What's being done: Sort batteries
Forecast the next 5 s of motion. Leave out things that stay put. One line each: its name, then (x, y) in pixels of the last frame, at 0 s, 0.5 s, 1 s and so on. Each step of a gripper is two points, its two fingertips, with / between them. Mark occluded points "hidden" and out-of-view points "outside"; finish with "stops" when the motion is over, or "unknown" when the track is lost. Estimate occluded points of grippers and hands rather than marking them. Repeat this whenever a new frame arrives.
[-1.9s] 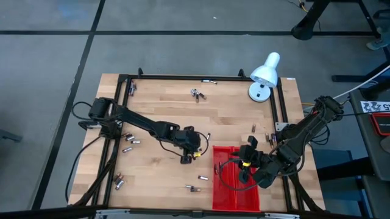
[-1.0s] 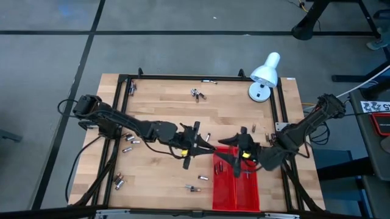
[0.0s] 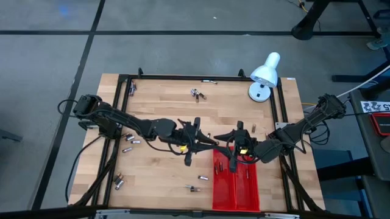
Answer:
silver battery: (215, 143) (215, 143) (217, 142) (226, 145) (243, 162) hidden hidden hidden hidden (246, 172) (246, 173)
robot's left gripper: (216, 144)/(216, 146) (216, 143)/(216, 146) (216, 141)/(215, 149) (207, 140)/(206, 150) (188, 151)/(188, 160) (184, 164)/(183, 173) (183, 172)/(182, 180) (183, 172)/(182, 180) (183, 172)/(182, 181) (197, 174)/(194, 183) (204, 173)/(202, 181)
robot's right gripper: (212, 145)/(214, 138) (213, 144)/(213, 141) (213, 144)/(213, 141) (226, 143)/(226, 140) (241, 164)/(241, 162) (243, 175)/(244, 173) (243, 181)/(244, 178) (242, 180)/(243, 175) (243, 177)/(244, 172) (240, 171)/(240, 166) (240, 172)/(241, 167)

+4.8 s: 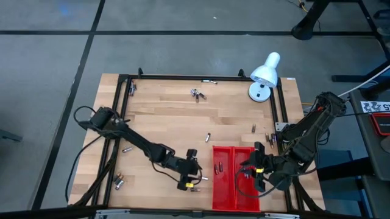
silver battery: (203, 178) (203, 178) hidden hidden (177, 146) (179, 146) (181, 143) (182, 139) (183, 137) stops
robot's left gripper: (202, 171)/(200, 180) (205, 174)/(203, 182) (198, 178)/(198, 179) (179, 159)/(178, 161) (179, 145)/(179, 147) (180, 148)/(179, 151) (184, 138)/(184, 141) stops
robot's right gripper: (240, 171)/(240, 165) (242, 173)/(242, 167) (237, 163)/(238, 157) (217, 150)/(218, 144) (203, 139)/(205, 134) (193, 144)/(195, 139) (185, 137)/(186, 132) (185, 141)/(186, 132) (184, 141)/(186, 131) (185, 138)/(186, 132) (185, 136)/(185, 134)

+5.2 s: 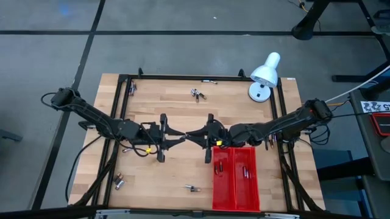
silver battery: (185, 136) (209, 149) (233, 162) (247, 171) (247, 173) (245, 177) stops
robot's left gripper: (185, 135)/(185, 140) (177, 129)/(176, 140) (165, 134)/(166, 142) (165, 134)/(166, 142) (165, 134)/(166, 142) (165, 134)/(166, 142) (171, 146)/(170, 155) (185, 147)/(185, 156) (190, 137)/(192, 145) (203, 130)/(206, 137) (204, 132)/(207, 139)
robot's right gripper: (187, 135)/(187, 134) (217, 143)/(217, 141) (244, 164)/(244, 162) (247, 169)/(247, 167) (247, 172)/(247, 169) (247, 173)/(248, 169) (234, 155)/(235, 149) (229, 135)/(231, 129) (221, 128)/(223, 123) (220, 128)/(222, 123) (220, 136)/(221, 131)

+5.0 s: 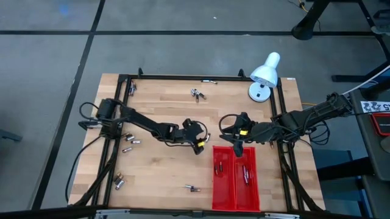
silver and black battery: (208, 137) (208, 137) (208, 137) (208, 137) (208, 137) (208, 137) (207, 139) (202, 142) (201, 142) (200, 140) (197, 139)
robot's left gripper: (204, 132)/(207, 139) (206, 131)/(210, 138) (205, 134)/(210, 140) (202, 136)/(205, 141) (200, 141)/(202, 143) (200, 143)/(202, 146) (198, 148)/(199, 149) (197, 144)/(198, 146) (199, 142)/(199, 144) (199, 145)/(199, 147) (191, 137)/(191, 139)
robot's right gripper: (220, 136)/(221, 131) (220, 137)/(222, 133) (221, 138)/(222, 133) (221, 139)/(222, 134) (221, 138)/(222, 133) (221, 138)/(222, 133) (221, 138)/(222, 133) (221, 140)/(222, 135) (217, 140)/(218, 134) (215, 140)/(215, 134) (210, 143)/(210, 136)

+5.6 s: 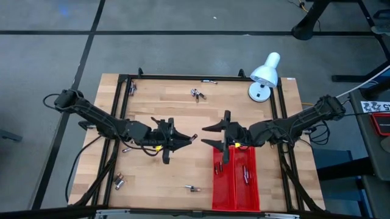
silver and black battery: (193, 137) (194, 137) (194, 137) (196, 134) (195, 135) (198, 134) (209, 132) (221, 141) (232, 157) (244, 173) (244, 173)
robot's left gripper: (192, 140)/(192, 142) (194, 141)/(193, 144) (194, 139)/(194, 142) (195, 136)/(195, 138) (195, 136)/(195, 139) (194, 134)/(194, 143) (183, 134)/(183, 142) (179, 135)/(181, 143) (179, 133)/(181, 141) (181, 132)/(183, 140) (181, 137)/(181, 145)
robot's right gripper: (201, 139)/(202, 129) (195, 143)/(196, 128) (194, 140)/(194, 129) (194, 139)/(194, 131) (194, 136)/(194, 134) (195, 135)/(195, 133) (209, 128)/(209, 126) (227, 150)/(227, 148) (243, 169)/(243, 167) (241, 174)/(242, 172) (241, 171)/(242, 168)

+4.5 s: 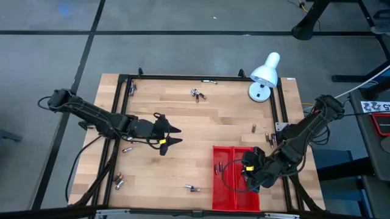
silver battery: (190, 187) (190, 187) (190, 187) (190, 187) (190, 187) (190, 187) (190, 187) (191, 187) (191, 187) (191, 185) (191, 174)
black and copper battery: (195, 190) (195, 190) (195, 190) (195, 190) (195, 190) (195, 190) (195, 190) (196, 194) (196, 198) (197, 202) (197, 207)
robot's left gripper: (181, 132)/(183, 140) (181, 137)/(181, 145) (180, 141)/(180, 149) (179, 151)/(178, 159) (183, 162)/(182, 172) (190, 178)/(187, 187) (190, 181)/(187, 189) (187, 185)/(187, 186) (187, 185)/(187, 188) (186, 185)/(186, 186) (188, 173)/(188, 174)
robot's right gripper: (241, 174)/(242, 172) (241, 171)/(242, 168) (243, 167)/(244, 165) (244, 167)/(246, 162) (242, 163)/(244, 155) (243, 157)/(245, 149) (245, 156)/(246, 148) (244, 154)/(245, 146) (241, 155)/(242, 147) (237, 161)/(238, 153) (230, 170)/(231, 162)

